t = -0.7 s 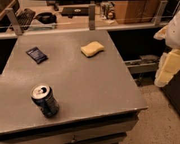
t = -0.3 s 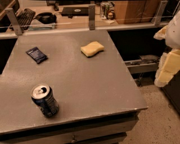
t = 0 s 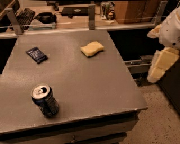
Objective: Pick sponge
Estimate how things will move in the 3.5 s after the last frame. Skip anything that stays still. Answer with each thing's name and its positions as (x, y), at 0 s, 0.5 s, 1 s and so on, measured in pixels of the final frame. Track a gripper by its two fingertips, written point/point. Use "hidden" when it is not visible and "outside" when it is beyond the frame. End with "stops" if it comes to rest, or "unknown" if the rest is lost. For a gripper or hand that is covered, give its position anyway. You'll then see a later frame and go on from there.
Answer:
yellow sponge: (92, 49) (92, 49) (92, 49) (92, 49) (92, 49) (93, 46) (94, 42) (94, 39)
robot gripper: (151, 80)/(150, 35) (126, 69)/(125, 32) (111, 63)/(112, 32) (102, 61)/(103, 35) (92, 58)/(95, 37) (93, 54)/(95, 36) (94, 49)/(95, 35) (94, 46)/(94, 34)

